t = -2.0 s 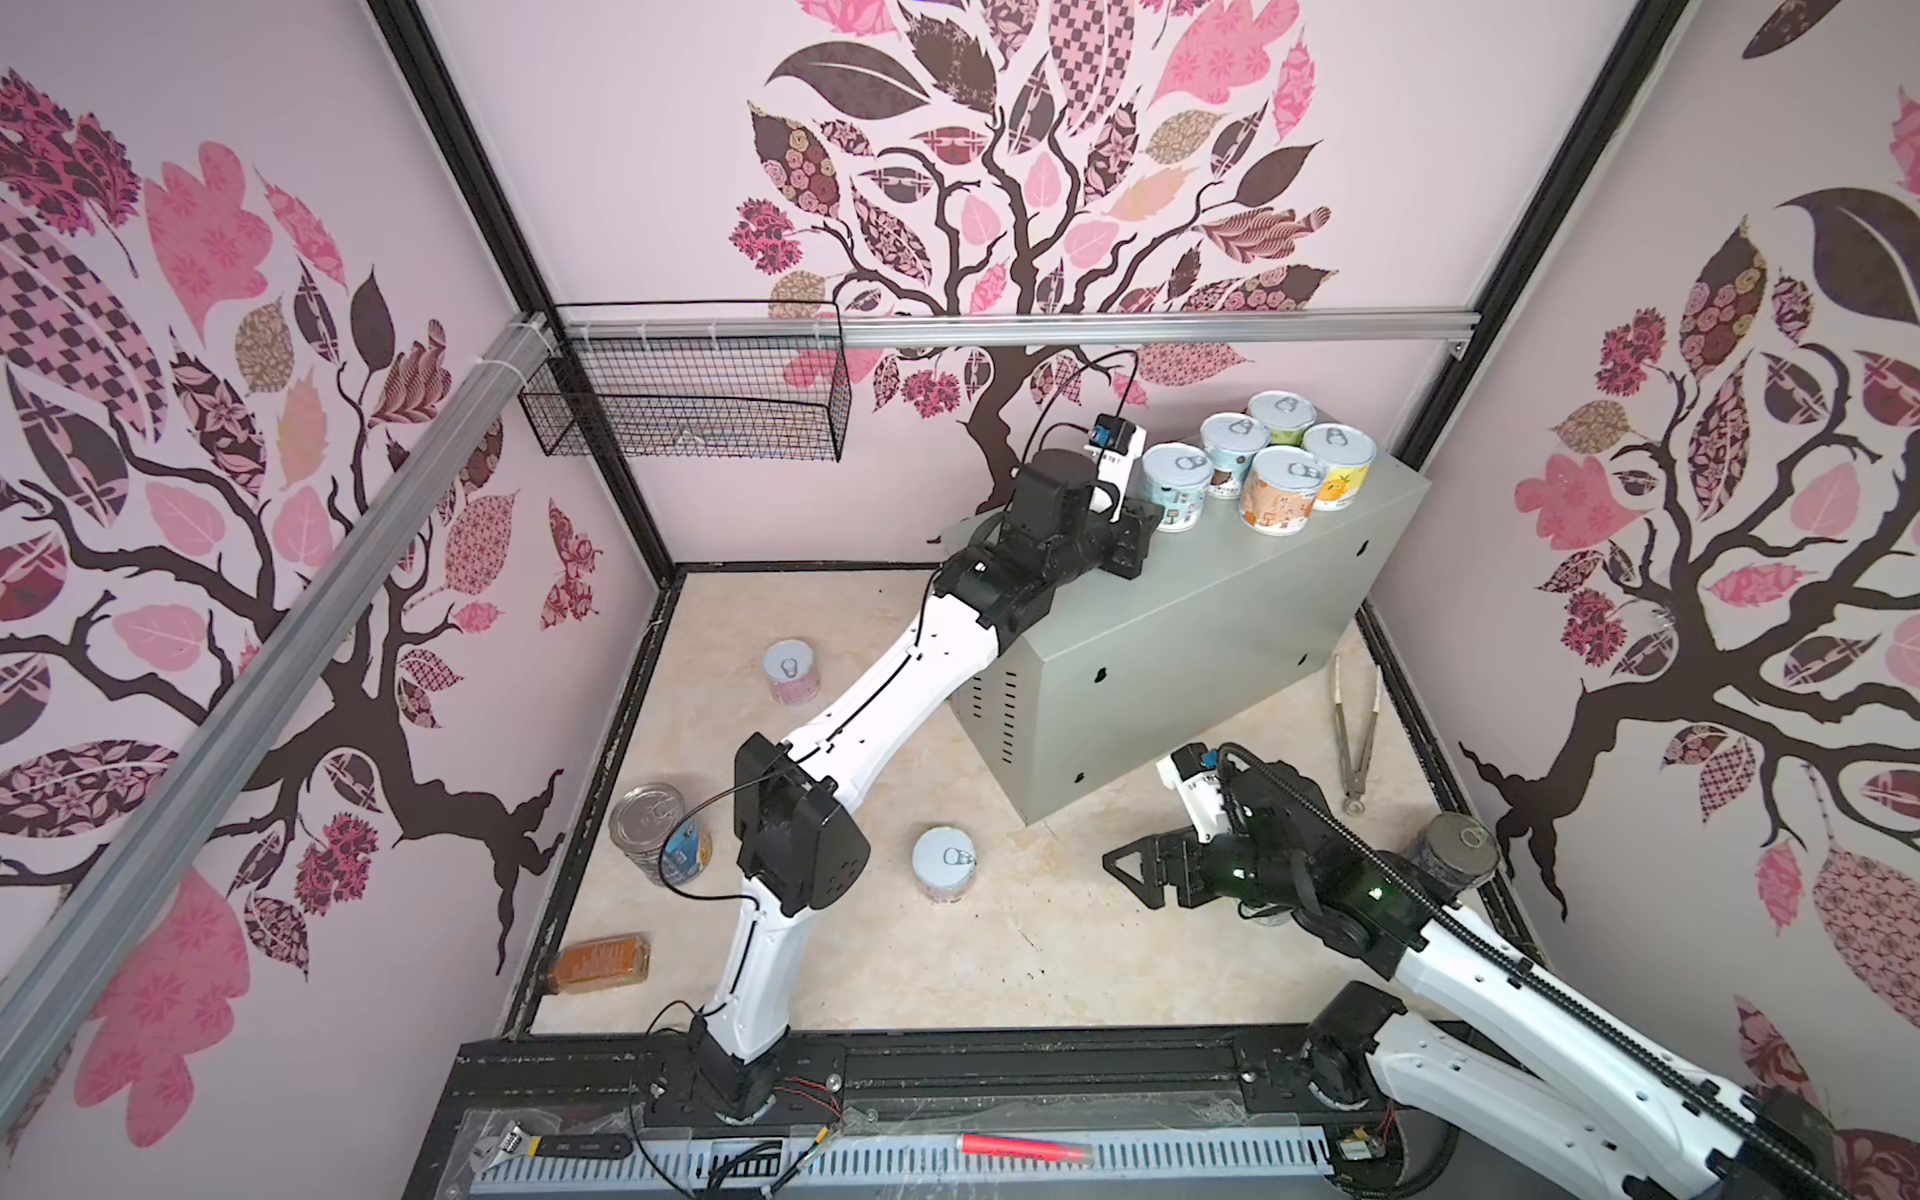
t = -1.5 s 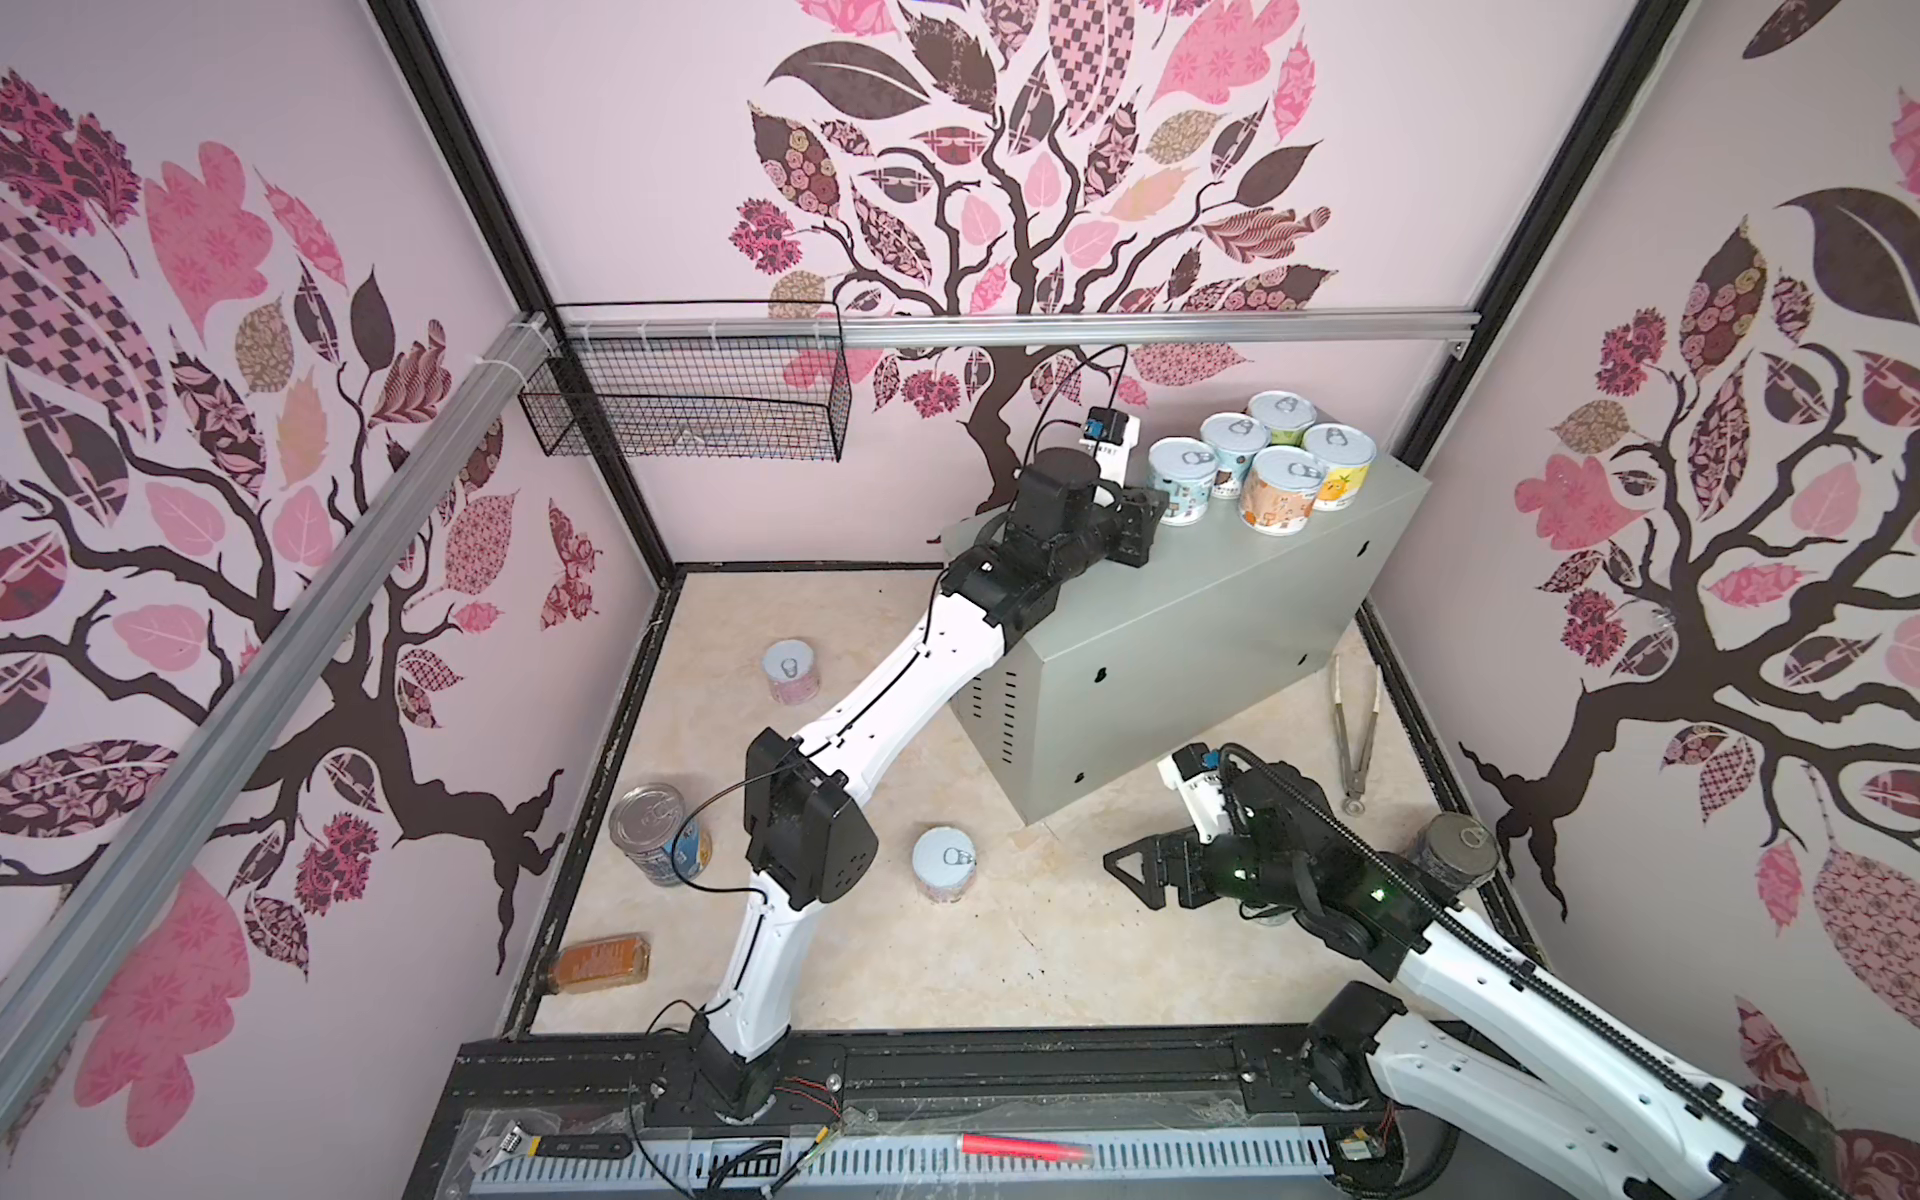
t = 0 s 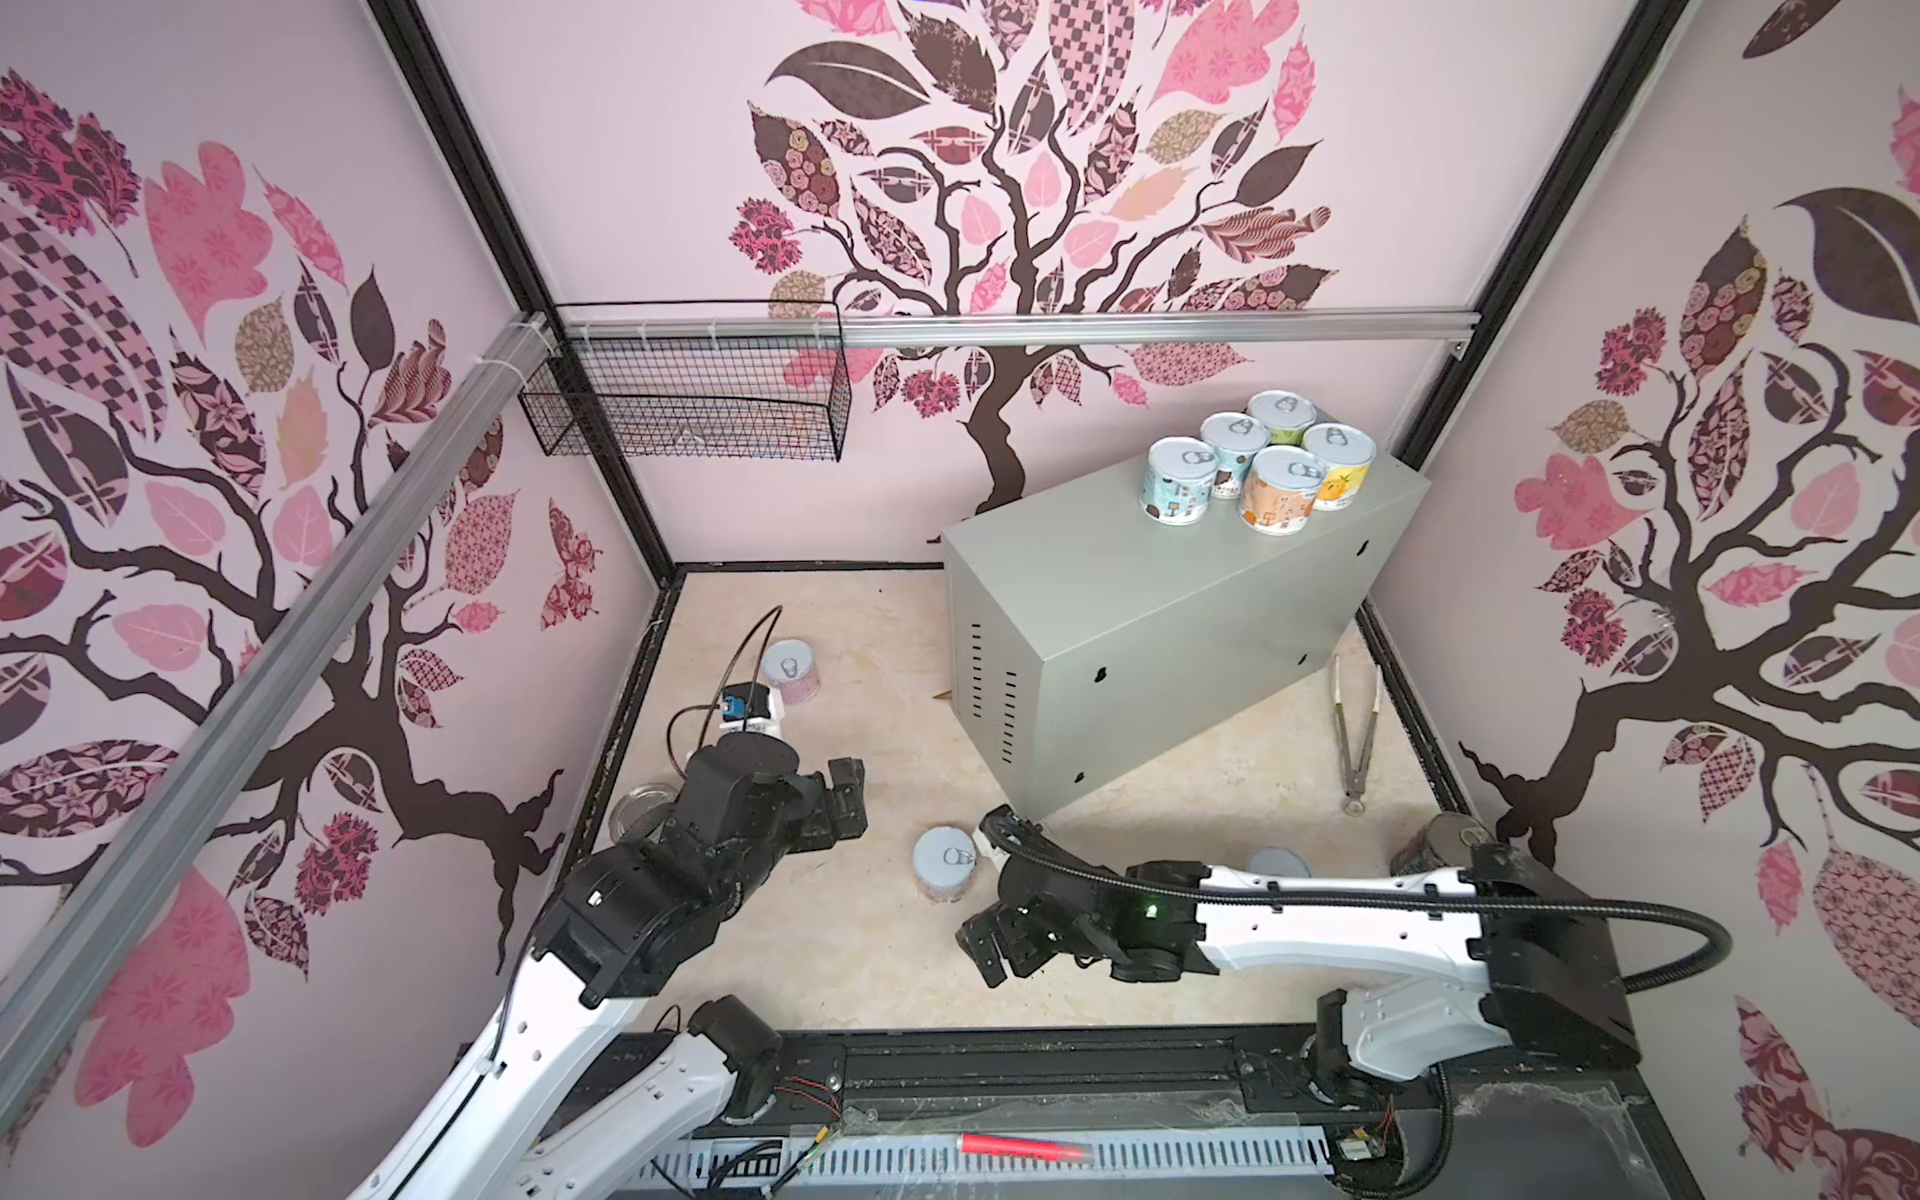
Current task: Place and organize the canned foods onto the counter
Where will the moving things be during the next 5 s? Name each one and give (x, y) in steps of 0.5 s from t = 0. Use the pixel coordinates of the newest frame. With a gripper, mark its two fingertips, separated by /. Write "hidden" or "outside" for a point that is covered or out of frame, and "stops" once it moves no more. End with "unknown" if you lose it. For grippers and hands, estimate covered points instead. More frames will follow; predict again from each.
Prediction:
pink-labelled can: (942, 864) hidden hidden hidden hidden hidden (1023, 849) (1096, 841) (1155, 804) (1191, 723) (1206, 634)
robot's left gripper: (774, 778)/(862, 768) (775, 811)/(859, 795) (779, 807)/(856, 784) (776, 804)/(853, 782) (772, 803)/(849, 780) (767, 802)/(845, 779) (778, 810)/(859, 795) (782, 817)/(865, 805) (795, 809)/(878, 799) (808, 810)/(889, 800) (824, 786)/(904, 784)
robot's right gripper: (959, 941)/(1023, 895) (912, 927)/(977, 881) (900, 902)/(965, 860) (901, 886)/(958, 850) (902, 879)/(952, 847) (937, 888)/(988, 854) (1000, 874)/(1053, 840) (1077, 877)/(1133, 845) (1145, 829)/(1210, 799) (1188, 753)/(1262, 725) (1183, 654)/(1261, 635)

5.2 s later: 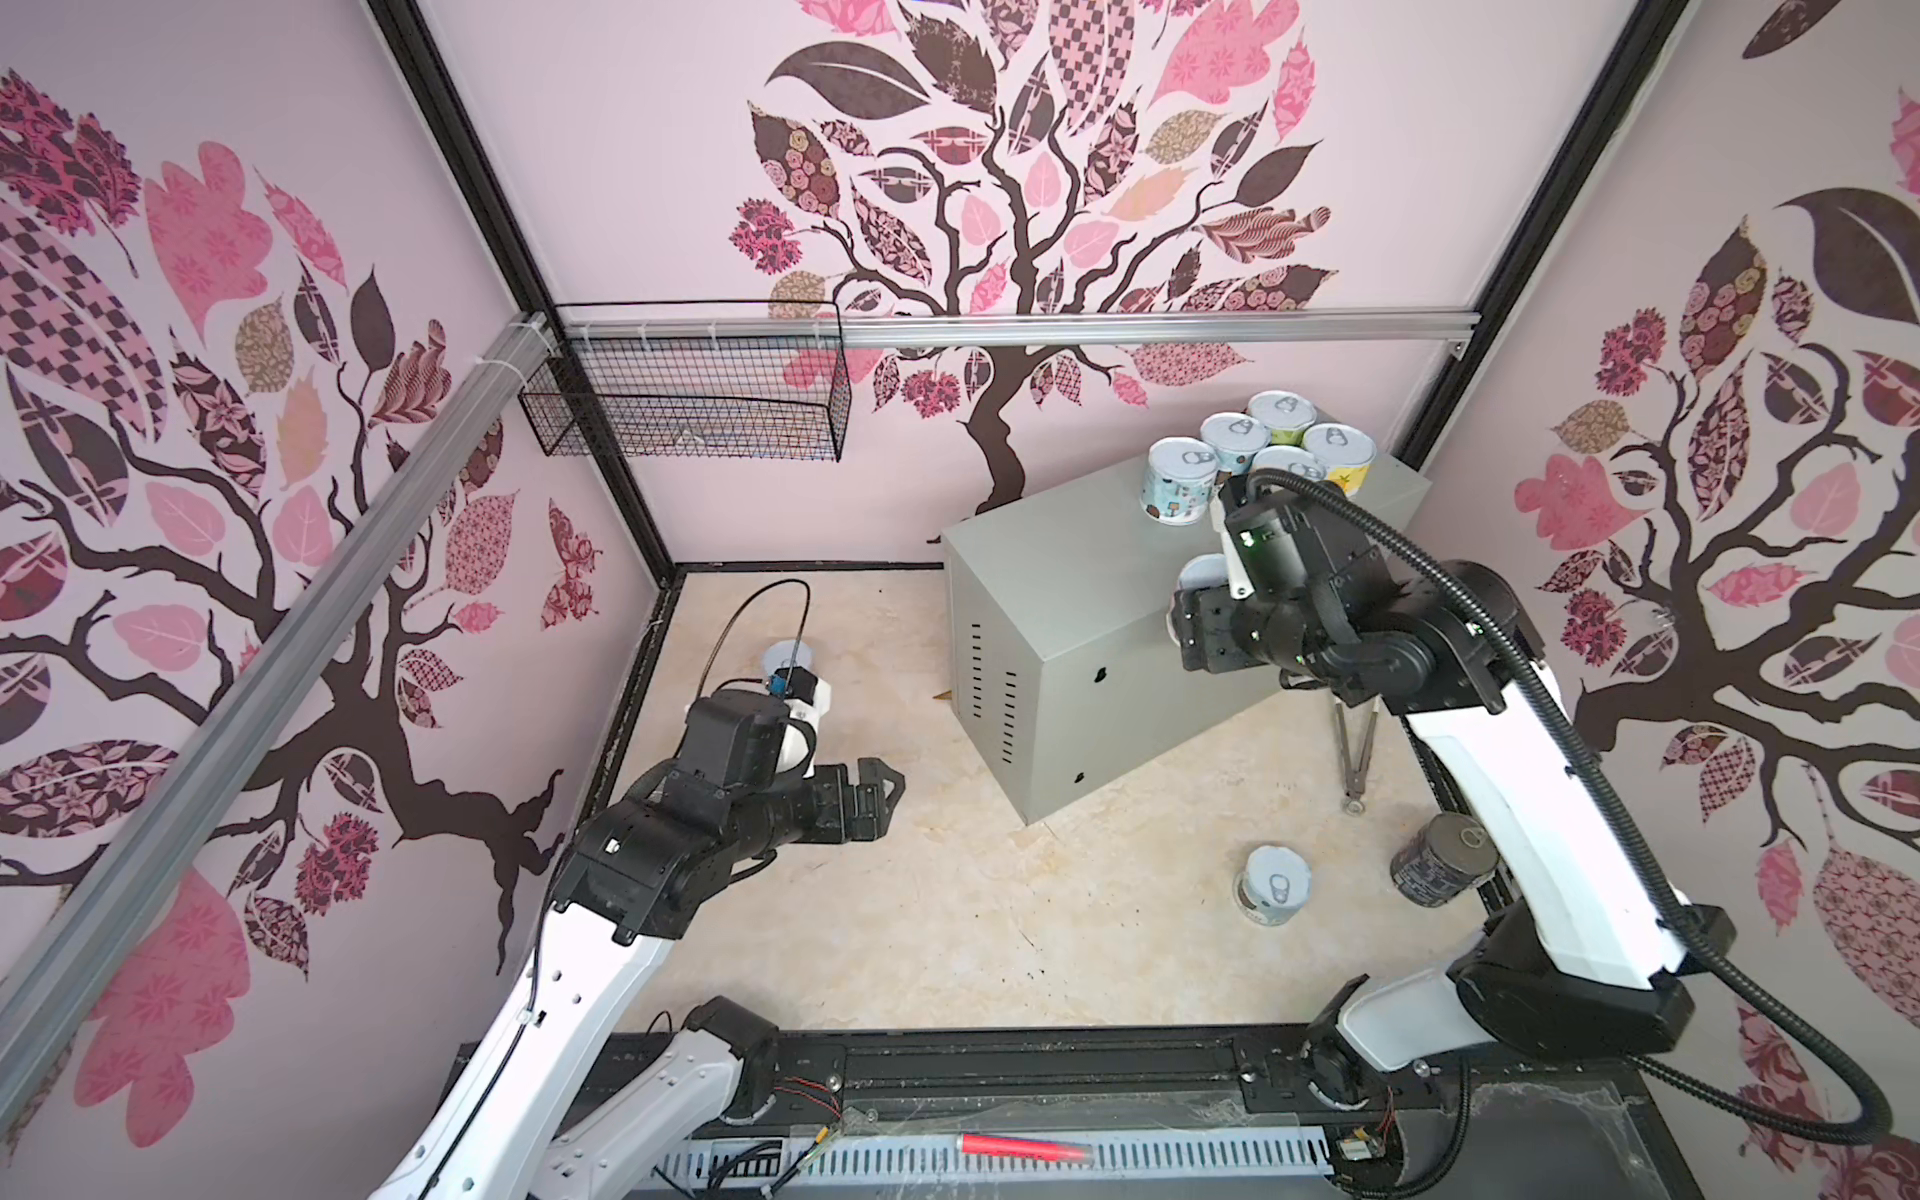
pink-labelled can: (1206, 597) (1211, 568) (1215, 539) (1218, 522) (1219, 519) (1221, 516) (1221, 516) (1221, 516) (1221, 516) (1221, 516) hidden
robot's right gripper: (1178, 617)/(1254, 603) (1206, 549)/(1281, 548) (1194, 521)/(1264, 521) (1193, 515)/(1263, 516) (1184, 497)/(1273, 499) (1229, 517)/(1302, 518) (1203, 557)/(1231, 558) (1168, 542)/(1190, 543) (1165, 528)/(1186, 529) stops

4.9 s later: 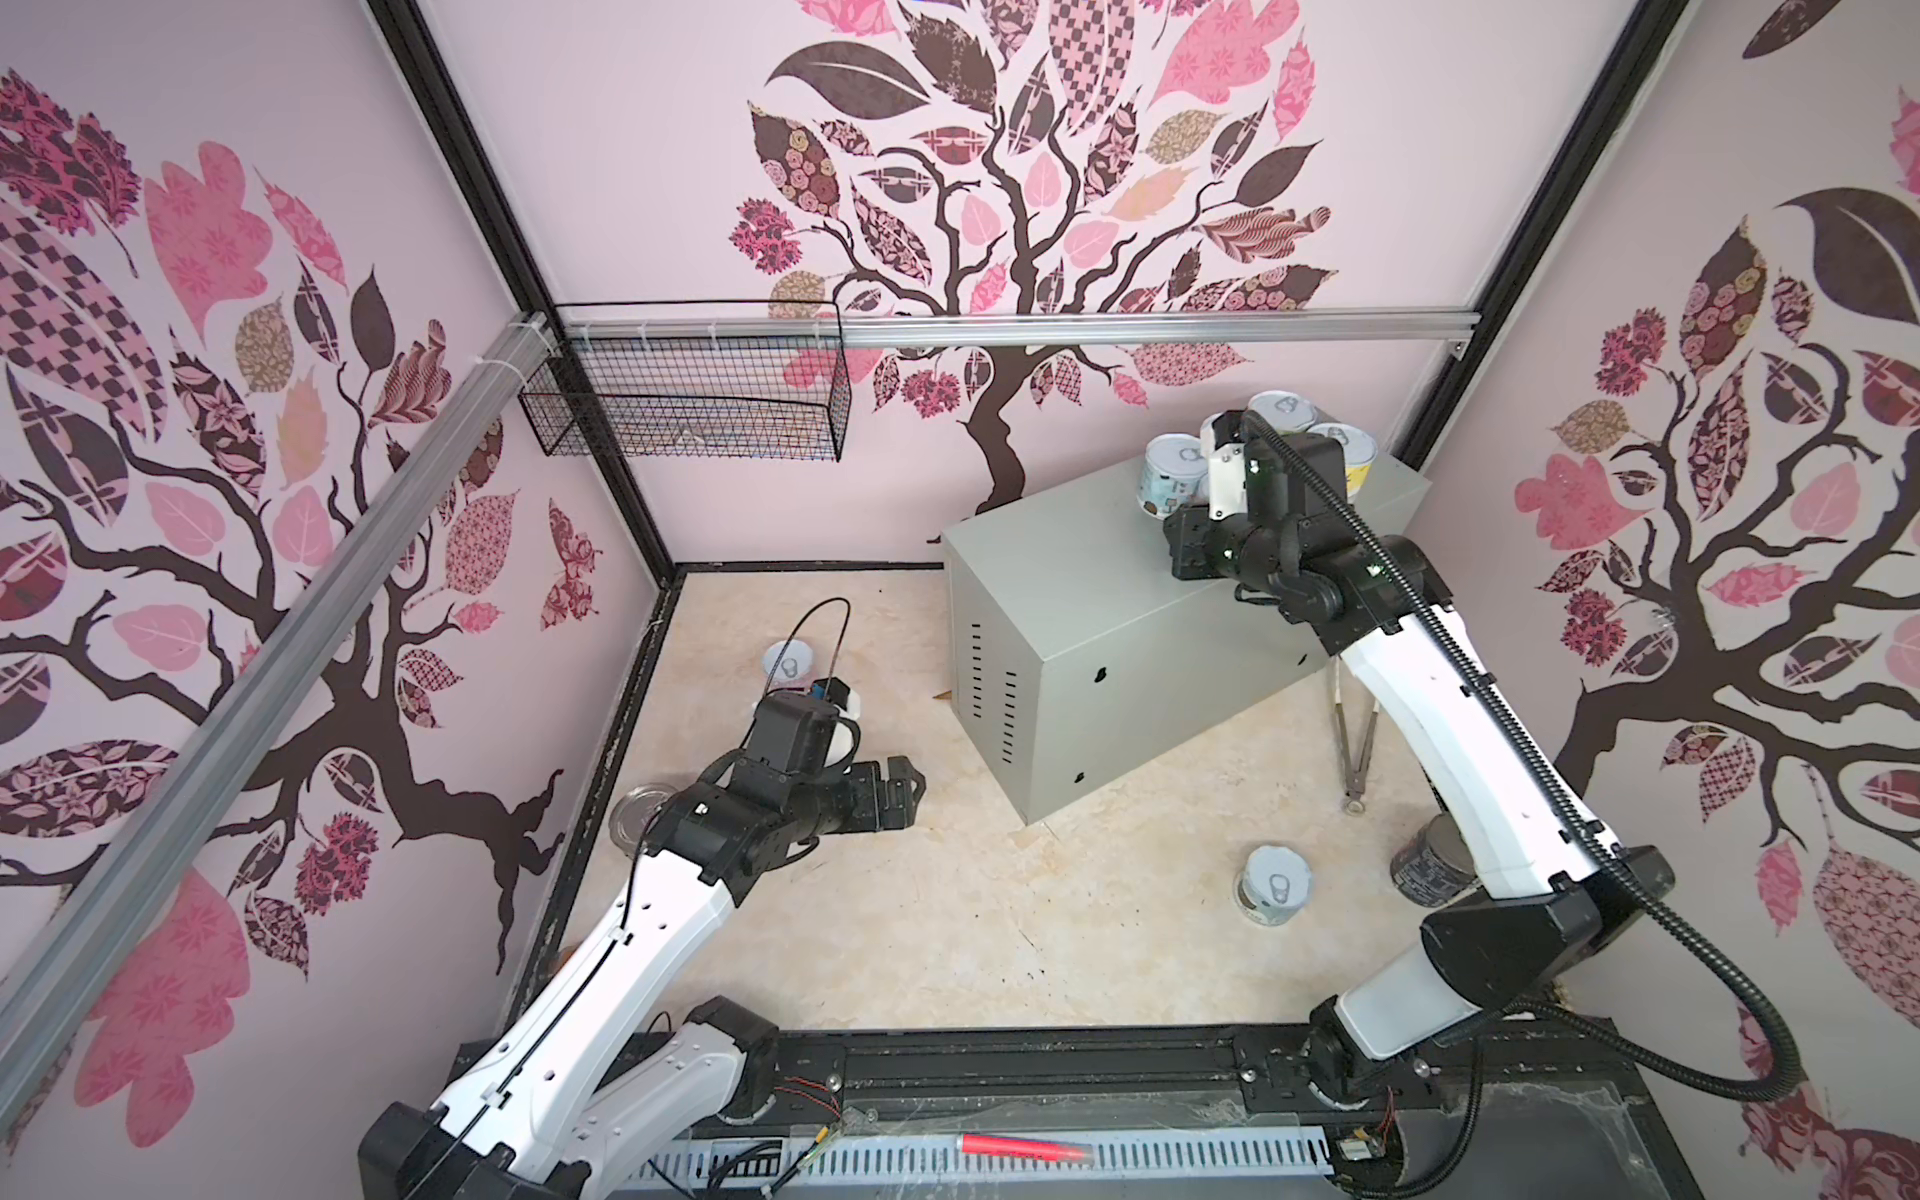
robot's left gripper: (850, 789)/(923, 785) (849, 789)/(923, 785) (853, 801)/(931, 809) (832, 827)/(915, 835) (858, 880)/(939, 889) (842, 921)/(924, 921) (879, 893)/(960, 900) (902, 866)/(981, 886) (884, 849)/(964, 867) (862, 860)/(944, 867) (852, 881)/(936, 886)
robot's right gripper: (1167, 523)/(1193, 522) (1149, 531)/(1191, 530) (1190, 571)/(1250, 567) (1212, 692)/(1293, 689) (1236, 793)/(1315, 825) (1276, 830)/(1356, 882) (1284, 847)/(1361, 904) (1265, 840)/(1340, 894) (1213, 825)/(1289, 861) (1173, 819)/(1246, 842) (1149, 826)/(1218, 843)

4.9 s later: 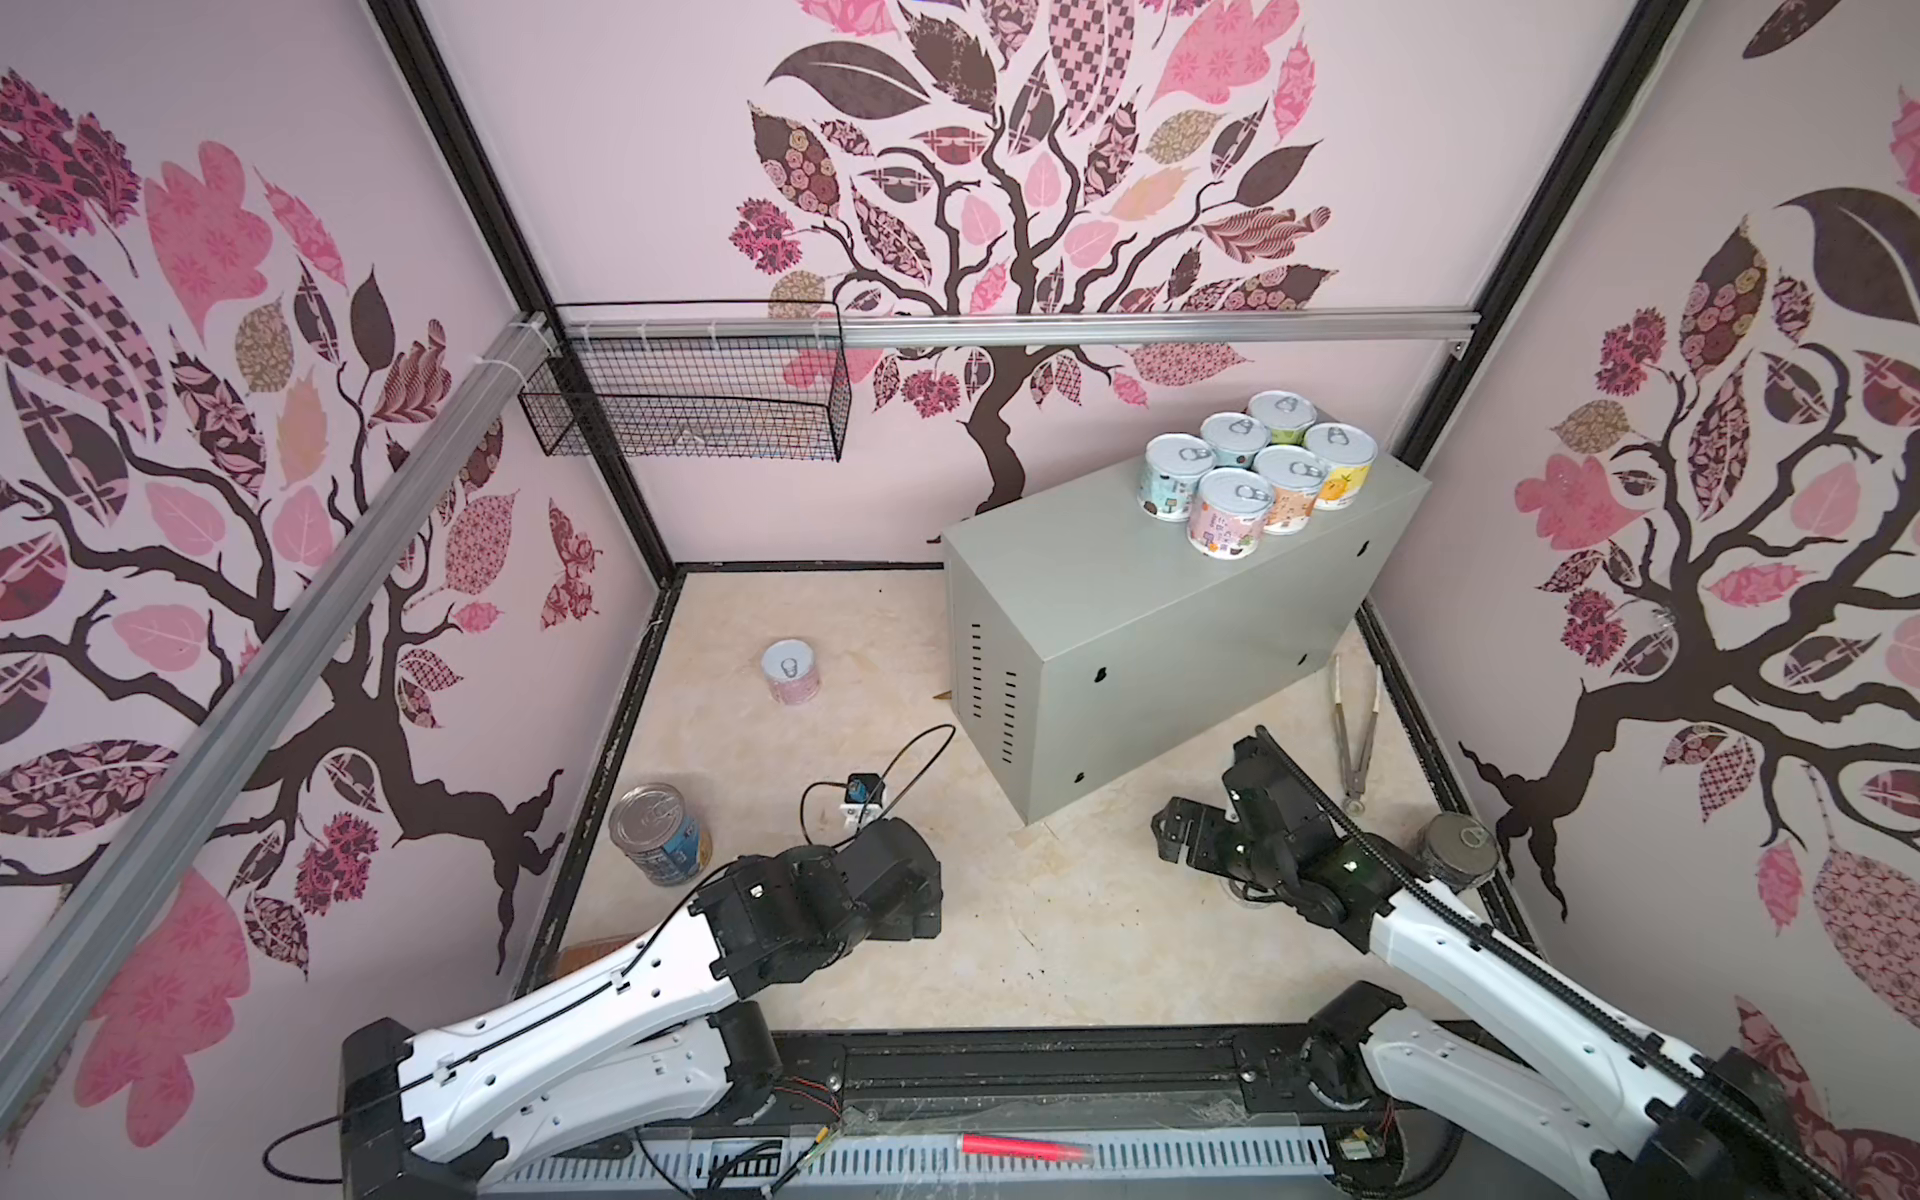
pale blue and brown can: hidden hidden (1272, 882) hidden hidden hidden hidden hidden hidden (1205, 800) (1208, 734)
robot's left gripper: (852, 881)/(936, 885) (853, 884)/(938, 889) (818, 918)/(904, 919) (838, 866)/(922, 889) (861, 833)/(941, 856) (861, 828)/(941, 850) (859, 826)/(939, 847) (856, 824)/(936, 845) (850, 823)/(931, 843) (842, 832)/(923, 851) (826, 810)/(912, 827)
robot's right gripper: (1153, 823)/(1223, 842) (1160, 828)/(1232, 842) (1220, 848)/(1300, 882) (1226, 859)/(1305, 900) (1217, 859)/(1295, 898) (1210, 858)/(1281, 891) (1220, 855)/(1280, 882) (1214, 859)/(1274, 880) (1182, 843)/(1241, 855) (1170, 801)/(1229, 806) (1181, 747)/(1242, 739)

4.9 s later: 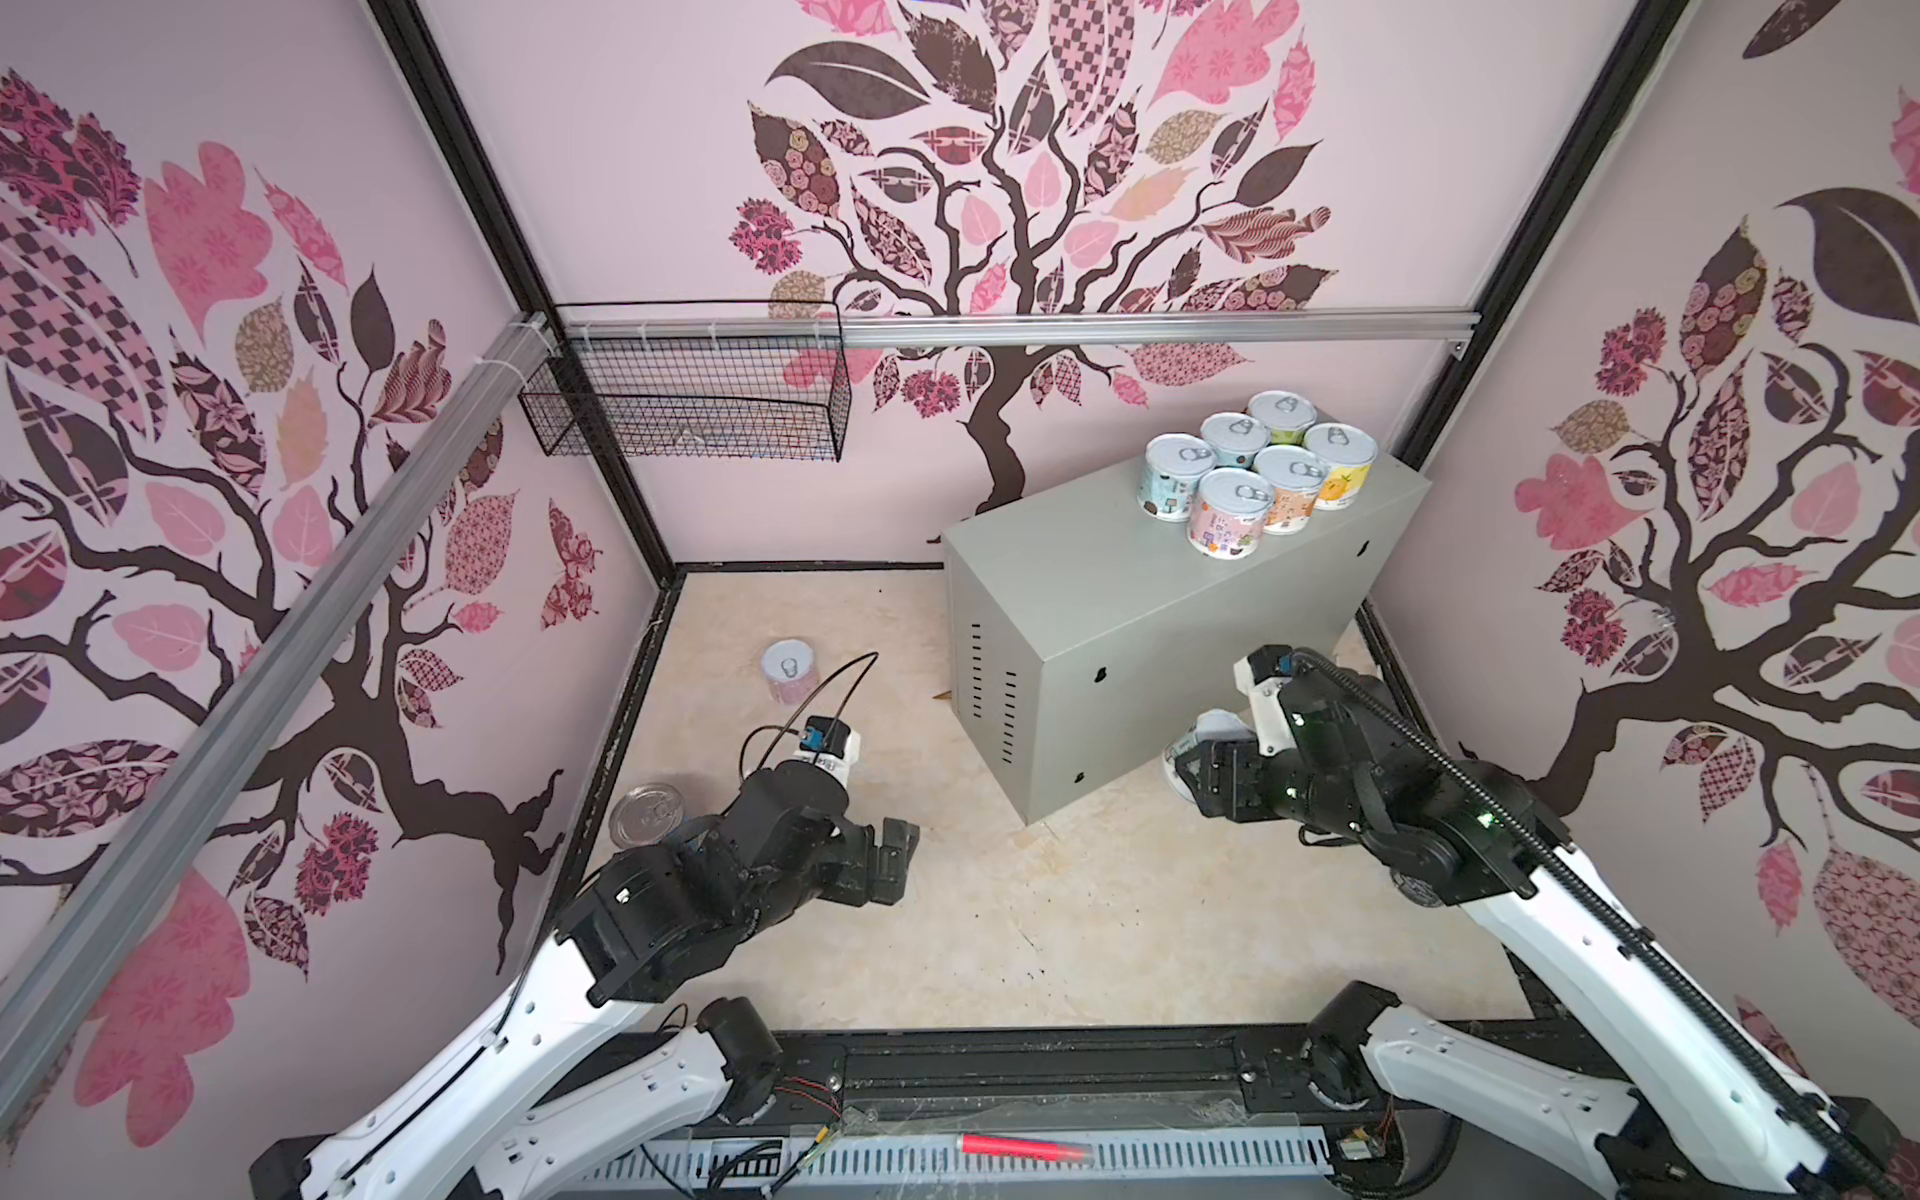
pale blue and brown can: (1209, 756) (1206, 675) (1179, 591) (1140, 561) (1122, 546) hidden hidden hidden (1119, 534) stops
robot's left gripper: (832, 818)/(916, 836) (811, 791)/(901, 808) (809, 777)/(900, 800) (842, 788)/(928, 812) (864, 793)/(946, 815) (867, 795)/(948, 815) (866, 798)/(947, 818) (847, 805)/(930, 825) (816, 814)/(902, 828) stops
robot's right gripper: (1179, 763)/(1240, 758) (1178, 690)/(1240, 672) (1150, 608)/(1214, 586) (1112, 578)/(1177, 557) (1093, 561)/(1158, 538) (1084, 550)/(1157, 523) (1077, 541)/(1163, 511) (1105, 518)/(1199, 494) (1127, 571)/(1192, 565) (1110, 582)/(1166, 588) (1091, 541)/(1152, 550)

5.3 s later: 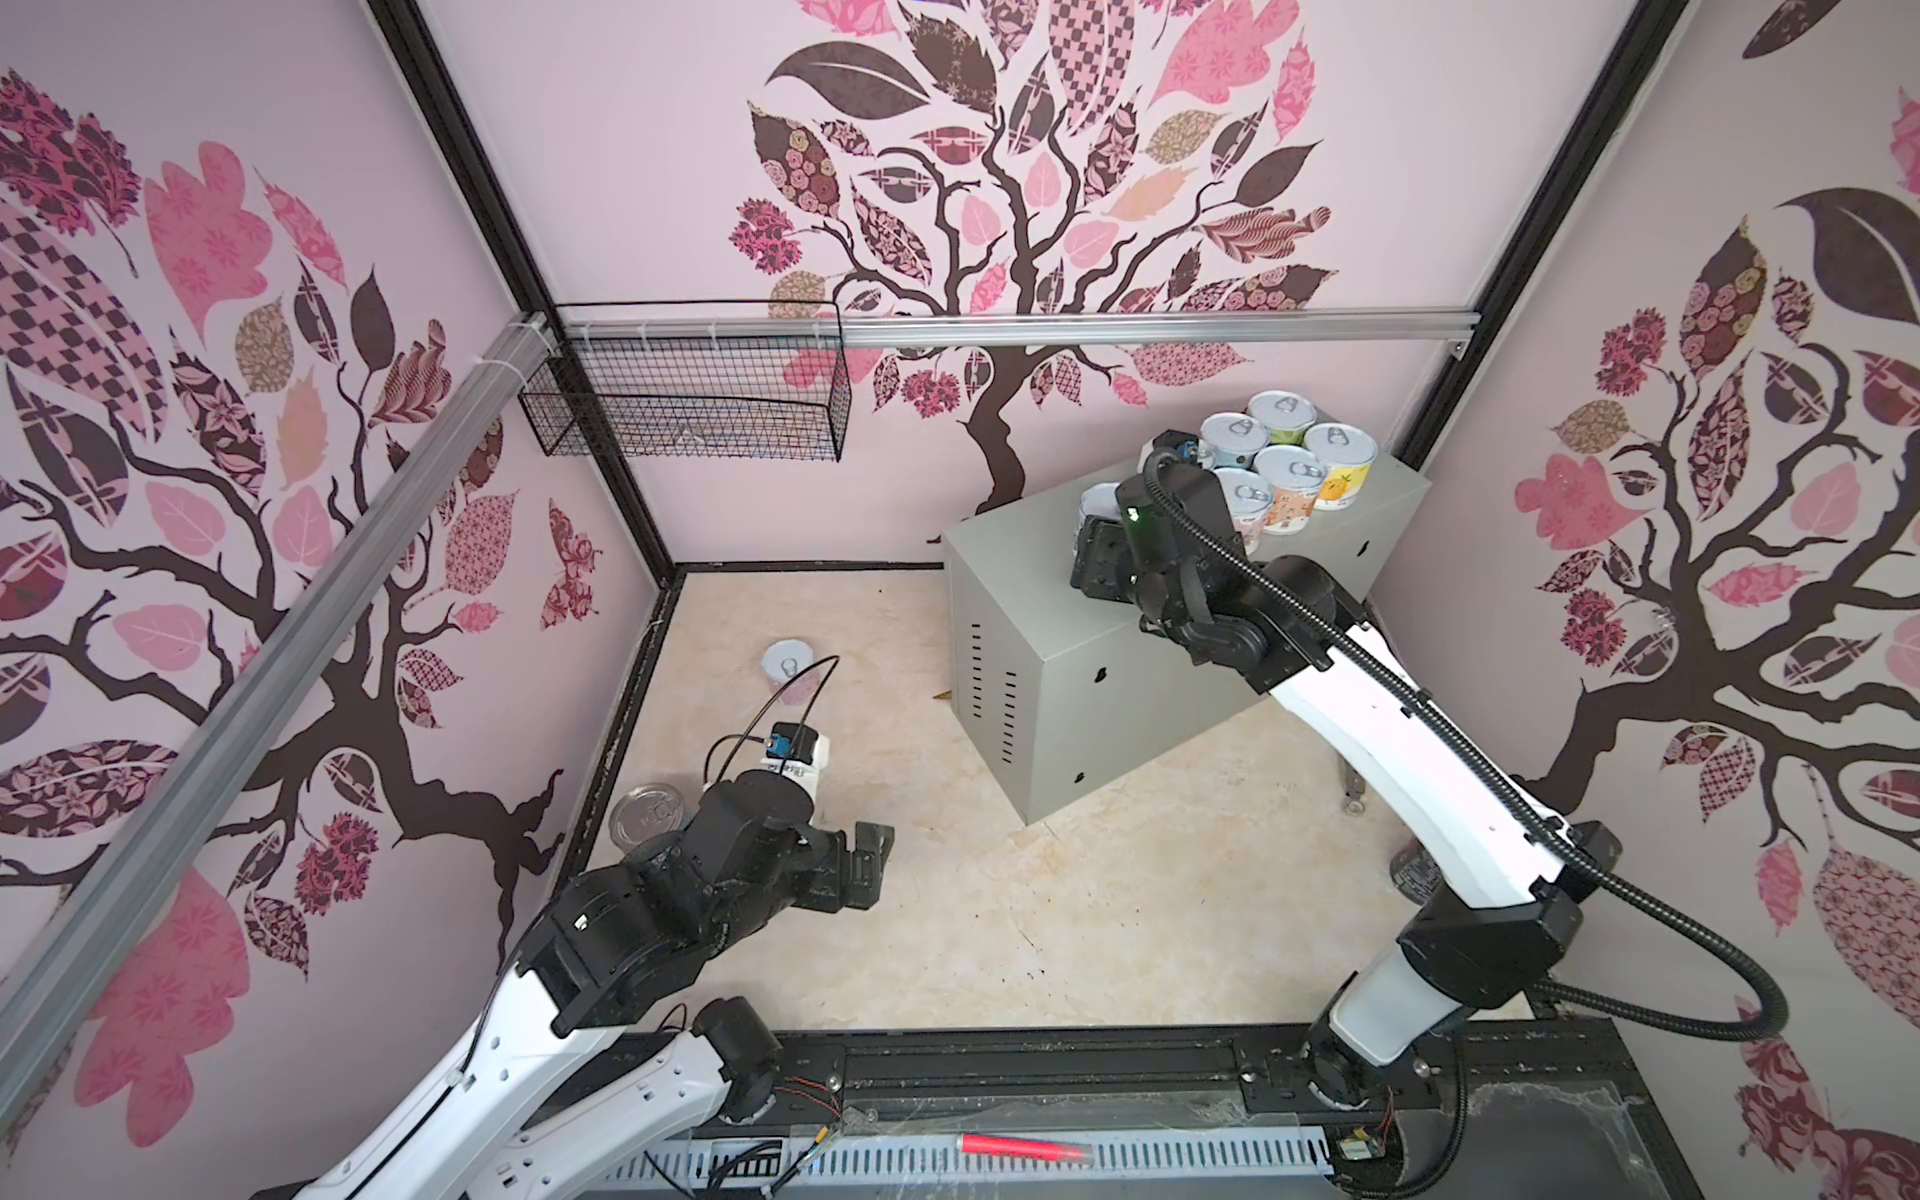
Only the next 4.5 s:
robot's left gripper: (806, 822)/(892, 837) (810, 819)/(895, 836) (814, 815)/(900, 835) (814, 814)/(900, 835) (805, 811)/(892, 830) (778, 797)/(870, 811) (762, 802)/(857, 812) (755, 790)/(852, 785) (750, 769)/(835, 741) (760, 737)/(835, 709)
robot's right gripper: (1083, 533)/(1144, 542) (1096, 513)/(1157, 523) (1109, 507)/(1165, 517) (1098, 509)/(1152, 517) (1087, 499)/(1156, 509) (1119, 525)/(1192, 533) (1147, 708)/(1211, 704) (1169, 772)/(1235, 763) (1153, 842)/(1208, 832) (1145, 875)/(1194, 870)

